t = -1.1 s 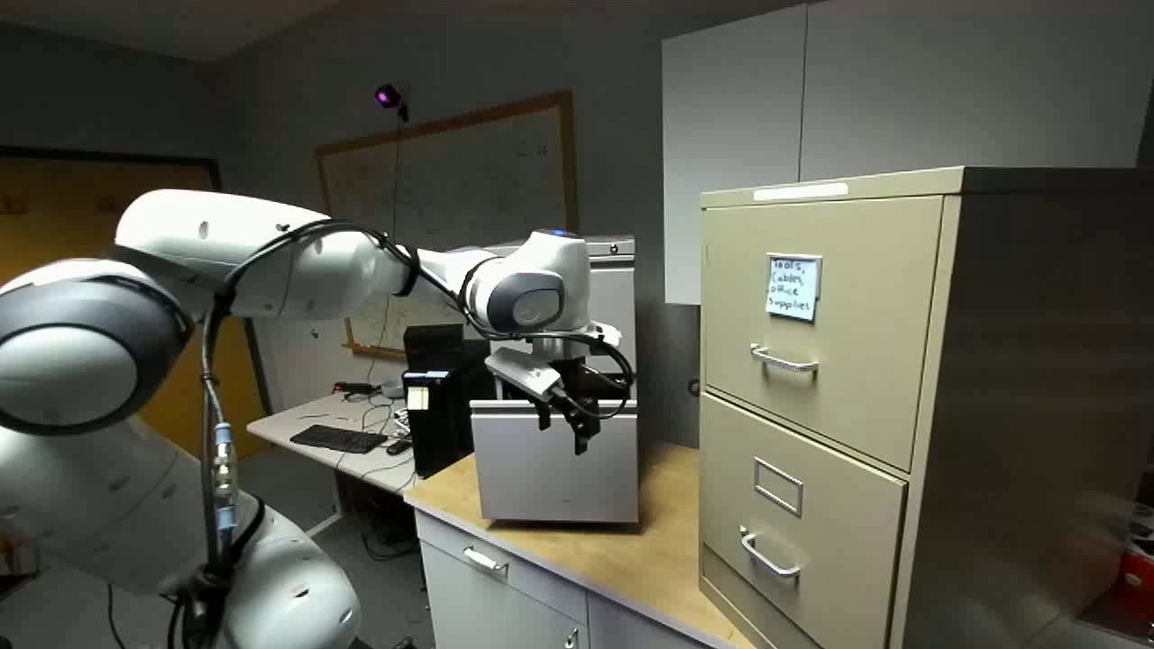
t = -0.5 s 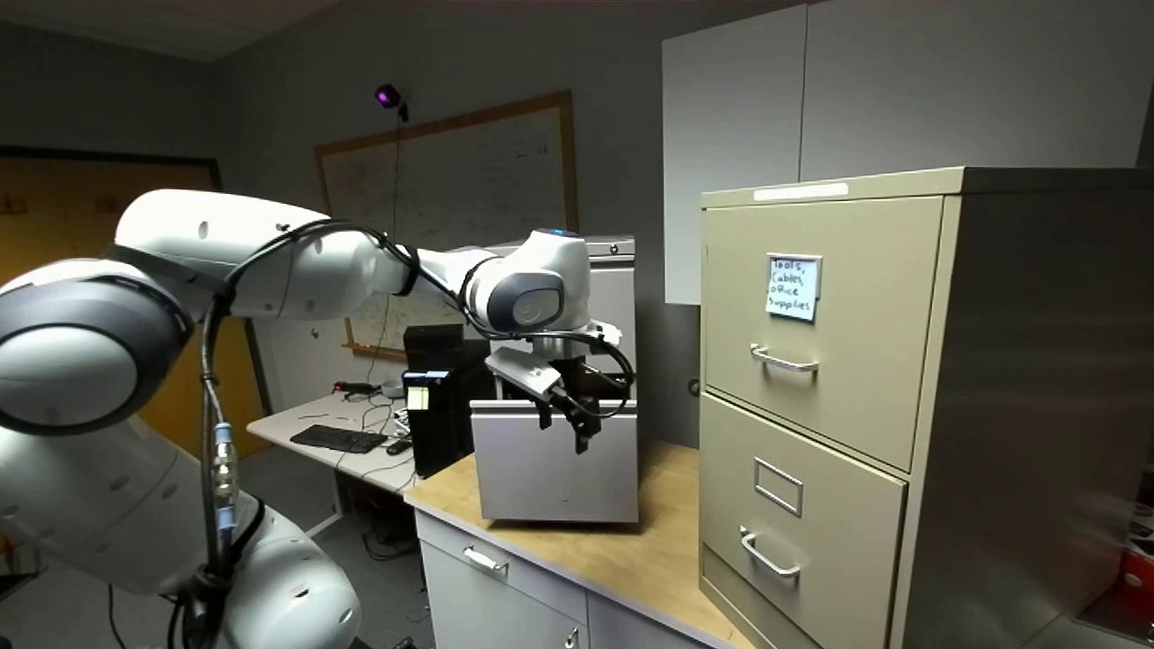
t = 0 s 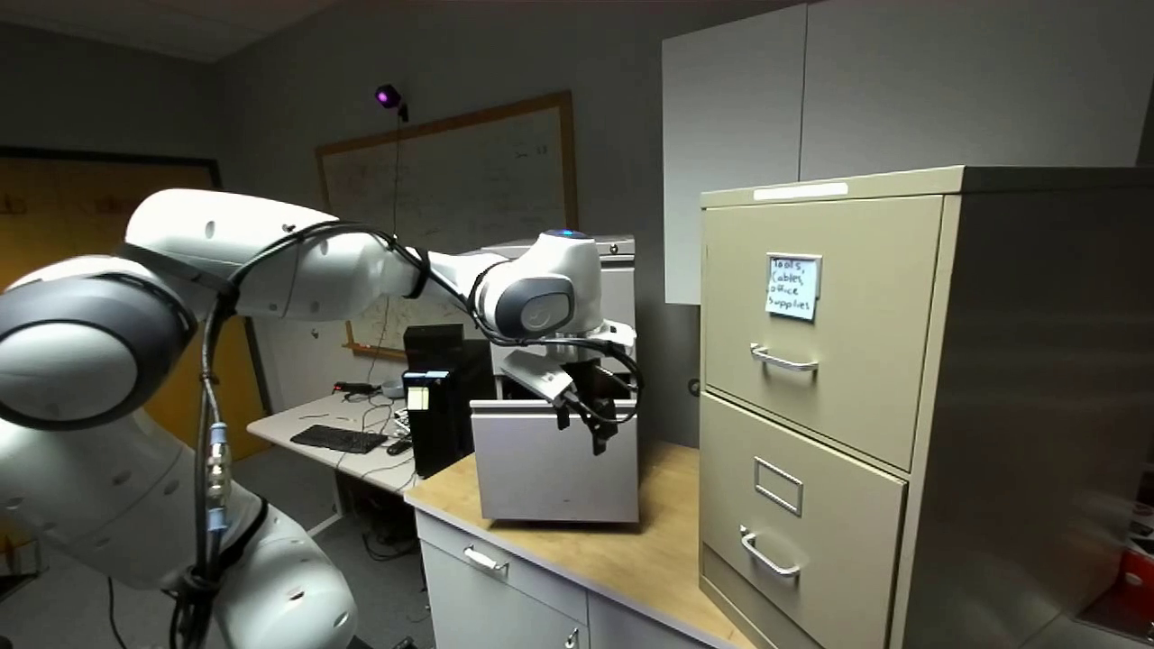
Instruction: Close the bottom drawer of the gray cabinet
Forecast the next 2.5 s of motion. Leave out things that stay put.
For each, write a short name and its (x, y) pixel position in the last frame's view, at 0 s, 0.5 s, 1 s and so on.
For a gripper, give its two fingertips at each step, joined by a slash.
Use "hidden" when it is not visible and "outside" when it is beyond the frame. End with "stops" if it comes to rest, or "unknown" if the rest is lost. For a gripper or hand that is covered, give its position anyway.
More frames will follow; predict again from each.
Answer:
gripper: (599, 453)/(565, 430) (622, 440)/(600, 419) (612, 426)/(608, 421) (623, 414)/(623, 413) (625, 407)/(625, 407) (624, 395)/(624, 394)

